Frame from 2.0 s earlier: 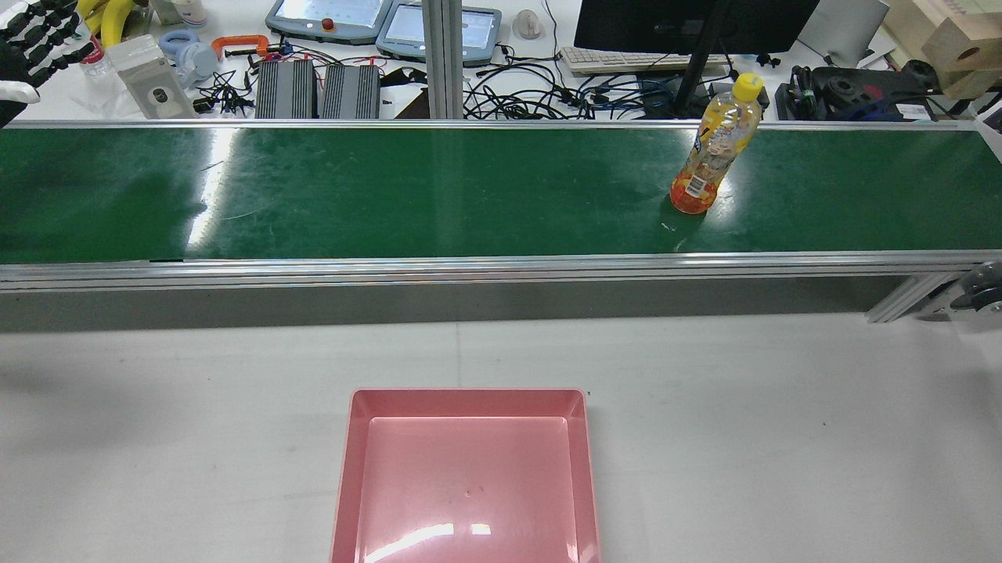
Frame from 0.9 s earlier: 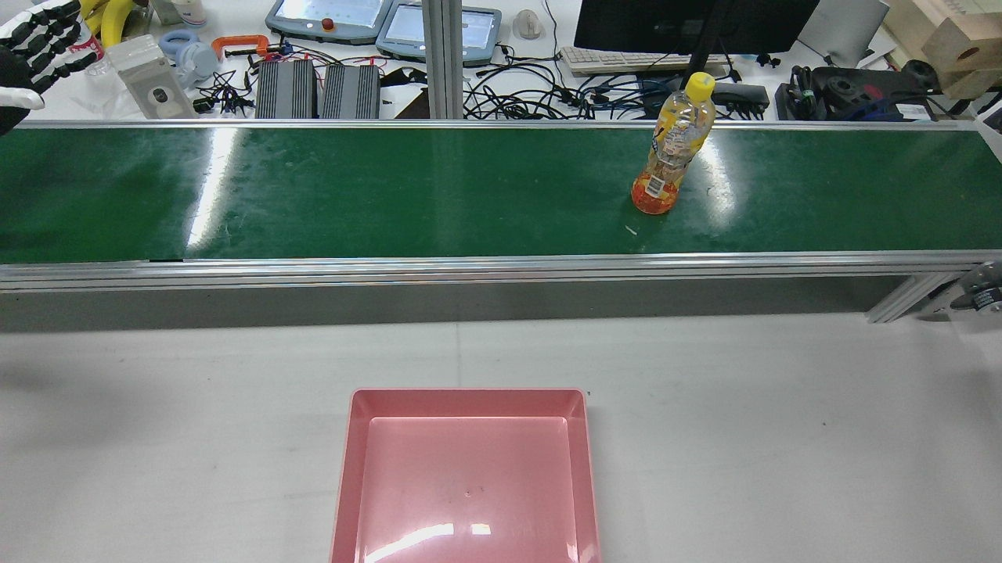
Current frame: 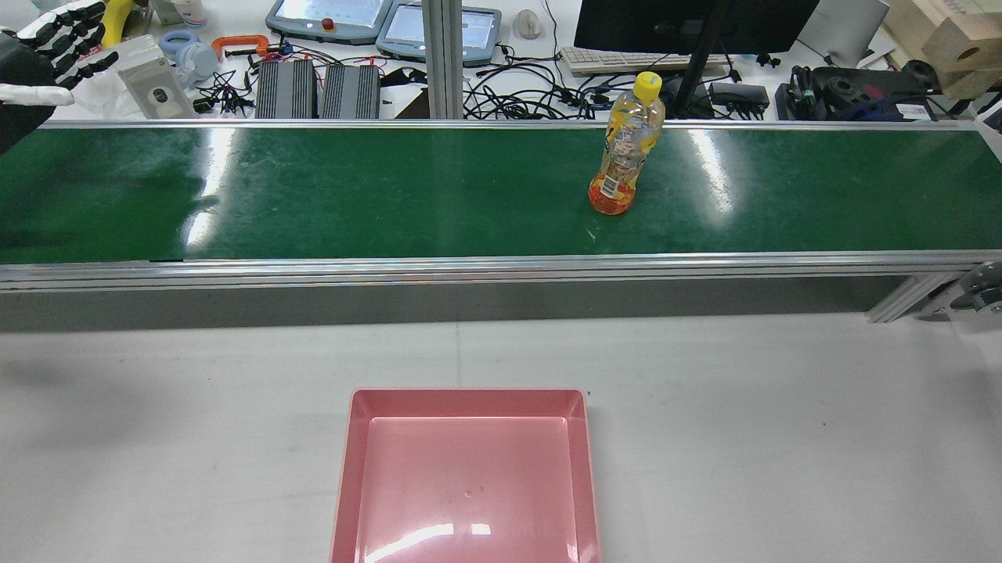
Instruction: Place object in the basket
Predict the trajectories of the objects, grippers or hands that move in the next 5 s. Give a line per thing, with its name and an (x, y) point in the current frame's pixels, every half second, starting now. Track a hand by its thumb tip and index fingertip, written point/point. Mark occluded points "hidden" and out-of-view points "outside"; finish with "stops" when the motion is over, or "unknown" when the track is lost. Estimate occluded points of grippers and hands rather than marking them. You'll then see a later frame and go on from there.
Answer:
orange drink bottle with yellow cap: (626, 145) (604, 144) (584, 144) (563, 144) (541, 144) (516, 143) (490, 143) (463, 142) (435, 142) (406, 142) (372, 142)
black and white robot hand: (72, 99)/(103, 6) (72, 100)/(105, 8) (71, 101)/(104, 8) (71, 101)/(103, 9) (70, 102)/(102, 9) (70, 102)/(103, 9) (70, 102)/(103, 9) (97, 100)/(130, 9) (140, 96)/(174, 9) (183, 93)/(218, 9) (189, 76)/(206, 1)

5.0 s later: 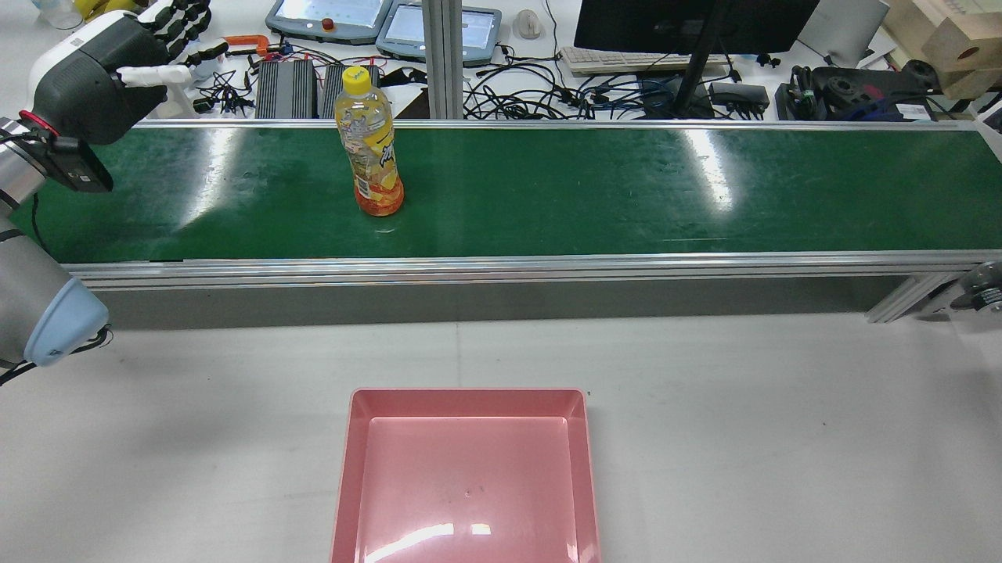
orange drink bottle with yellow cap: (370, 142) (364, 142) (322, 142) (295, 141) (271, 141) (254, 140) (240, 136) (227, 136) (230, 126) (311, 202) (392, 298)
black and white robot hand: (189, 75)/(205, 0) (193, 79)/(212, 0) (212, 110)/(238, 13) (226, 126)/(247, 32) (239, 143)/(262, 47) (246, 148)/(271, 56) (261, 143)/(280, 67) (257, 143)/(270, 111) (262, 136)/(273, 116) (343, 217)/(358, 195) (423, 318)/(445, 279)

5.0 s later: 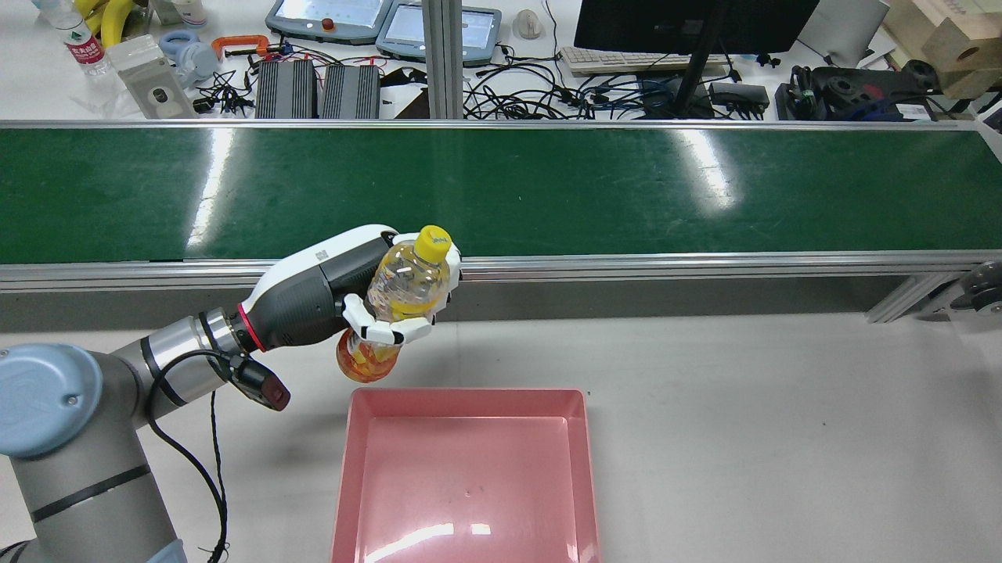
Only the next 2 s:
orange drink bottle with yellow cap: (398, 305) (461, 376) (410, 388) (398, 438) (386, 489)
black and white robot hand: (429, 325)/(451, 285) (492, 404)/(526, 342) (437, 418)/(503, 309) (434, 416)/(503, 298) (432, 414)/(503, 286)

